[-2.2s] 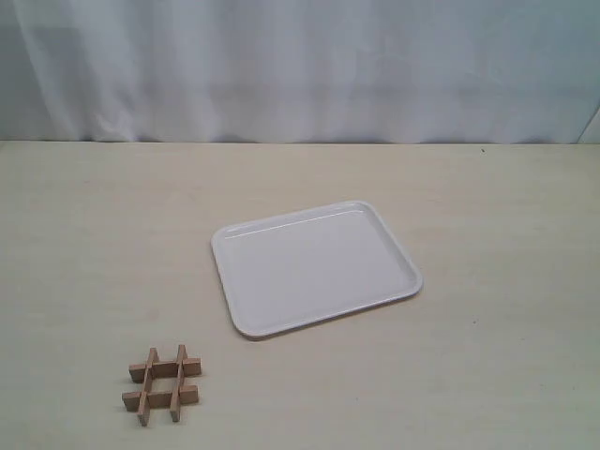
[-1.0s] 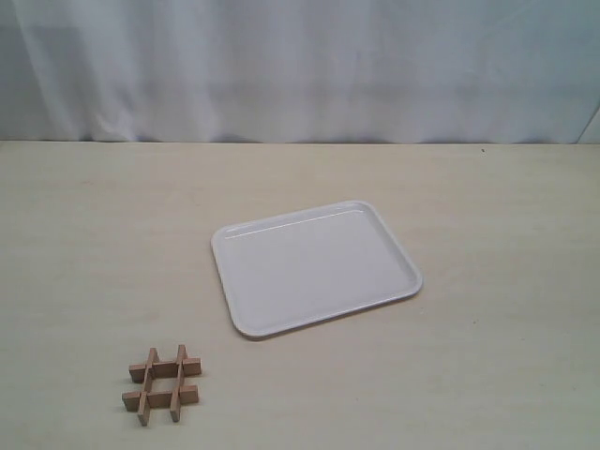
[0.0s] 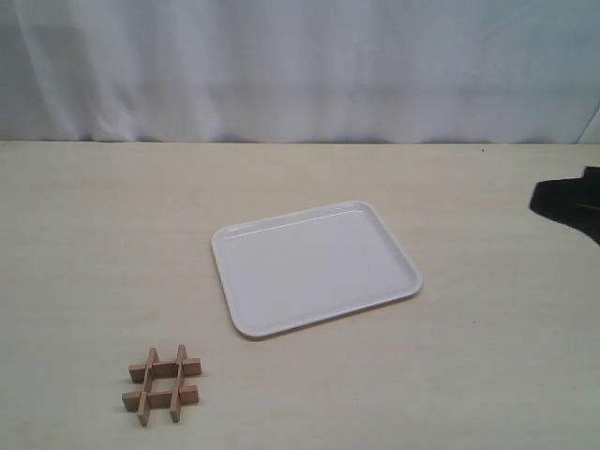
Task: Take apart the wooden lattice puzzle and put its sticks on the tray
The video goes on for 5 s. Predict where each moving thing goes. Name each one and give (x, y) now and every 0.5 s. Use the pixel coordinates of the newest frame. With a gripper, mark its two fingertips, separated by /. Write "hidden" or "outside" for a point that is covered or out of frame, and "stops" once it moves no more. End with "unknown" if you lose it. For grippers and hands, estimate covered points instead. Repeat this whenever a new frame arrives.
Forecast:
robot's right gripper: (542, 193)/(546, 194) (359, 250)/(363, 249) (251, 291)/(255, 289) (163, 327)/(200, 318) (168, 348)/(205, 338) (168, 345)/(204, 337) (165, 357)/(201, 349) (195, 343)/(205, 341) (181, 314)/(220, 308) (193, 336)/(233, 331) (186, 344)/(225, 341)

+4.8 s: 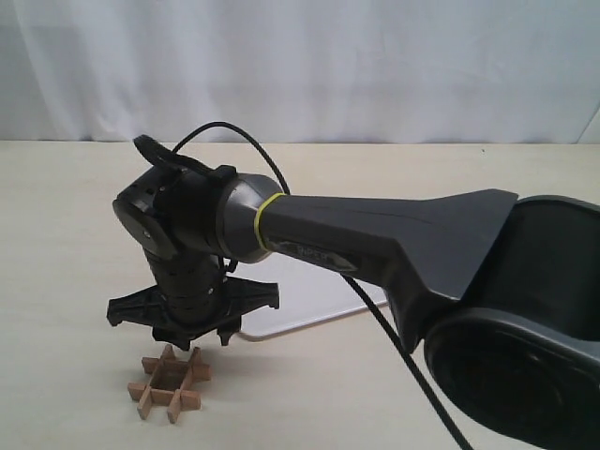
notched wooden stick: (185, 384) (185, 388) (193, 390) (213, 356) (214, 349) (221, 334) (231, 316) (273, 291) (322, 264) (371, 237) (377, 258)
notched wooden stick: (156, 382) (156, 382) (163, 390) (185, 360) (186, 353) stops
notched wooden stick: (164, 397) (164, 398) (176, 404) (199, 370) (200, 362) stops
notched wooden stick: (176, 369) (177, 371) (179, 374) (199, 344) (200, 338) stops
robot's right gripper: (187, 343)/(227, 339) (189, 360)/(218, 358) (194, 357)/(200, 356) (207, 328)/(213, 327) (209, 318)/(215, 318) (209, 304)/(215, 304) (216, 285)/(223, 284) (279, 255)/(284, 254) (344, 223)/(348, 222) (356, 214)/(360, 214) (357, 239)/(371, 236)

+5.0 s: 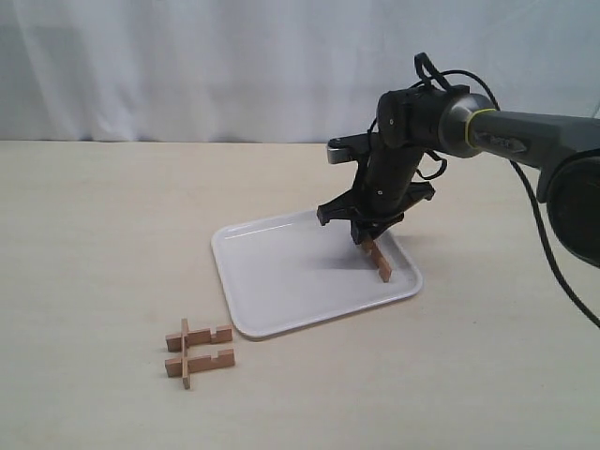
notched wooden stick: (186, 353) (186, 353) (186, 353) (186, 353) (186, 353) (186, 353) (189, 354) (195, 354) (200, 353) (202, 347) (200, 319)
notched wooden stick: (200, 363) (200, 363) (200, 363) (200, 363) (200, 363) (200, 363) (204, 363) (210, 363) (215, 363) stops
notched wooden stick: (199, 337) (199, 337) (199, 337) (199, 337) (199, 337) (199, 337) (202, 338) (206, 340) (209, 342) stops
robot's right gripper: (357, 239)/(371, 236) (354, 207)/(398, 200) (284, 245)/(329, 230) (179, 276)/(229, 254) (169, 320)/(200, 305) (173, 323)/(200, 314) (181, 324)/(191, 322) (186, 327)/(192, 326) (186, 323)/(192, 321) (186, 316)/(191, 315) (182, 291)/(188, 289)

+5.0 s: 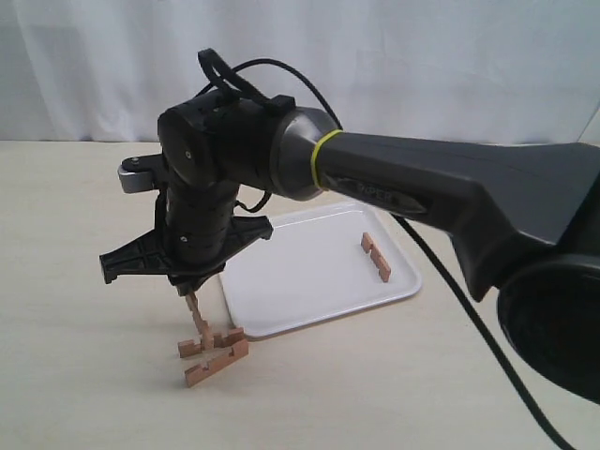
notched wooden stick: (200, 319) (240, 291) (282, 262) (326, 243) (333, 242) (352, 240) (345, 244) stops
robot's right gripper: (182, 291)/(188, 289) (221, 262)/(227, 261) (266, 235)/(271, 234) (309, 219)/(314, 218) (327, 220)/(331, 219) (339, 216)/(343, 216) (334, 219)/(345, 217) (317, 214)/(351, 212) (321, 230)/(353, 228) (308, 252)/(337, 249) (212, 322)/(219, 304)

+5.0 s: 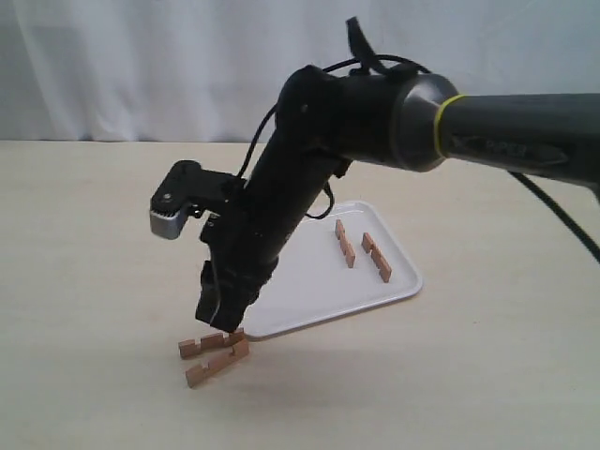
notched wooden stick: (217, 364) (217, 364) (217, 365) (220, 366) (220, 366) (220, 366) (224, 362) (296, 270) (311, 248) (309, 252) (308, 253)
robot's right gripper: (212, 322)/(219, 304) (209, 344)/(210, 311) (212, 338)/(213, 326) (215, 339)/(216, 335) (225, 372)/(231, 343) (208, 367)/(218, 336) (225, 369)/(227, 365) (274, 260)/(276, 258) (309, 241)/(312, 240) (304, 253)/(316, 248) (292, 240)/(320, 229)

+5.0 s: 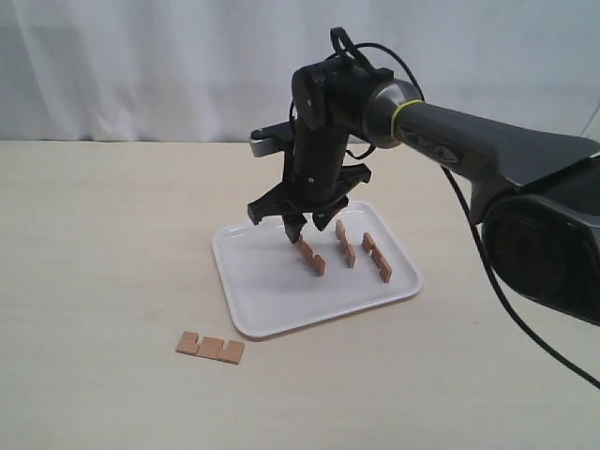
notched wooden stick: (210, 348) (210, 348) (210, 348) (208, 351) (207, 351) (203, 336) (231, 304) (255, 289) (279, 274) stops
robot's right gripper: (292, 240)/(320, 229) (179, 291)/(205, 267) (174, 385)/(197, 328) (184, 371)/(209, 319) (185, 363)/(198, 340) (178, 345)/(193, 323) (207, 308)/(224, 290) (243, 259)/(263, 248) (258, 265)/(285, 249) (270, 276)/(277, 271) (269, 273)/(271, 271)

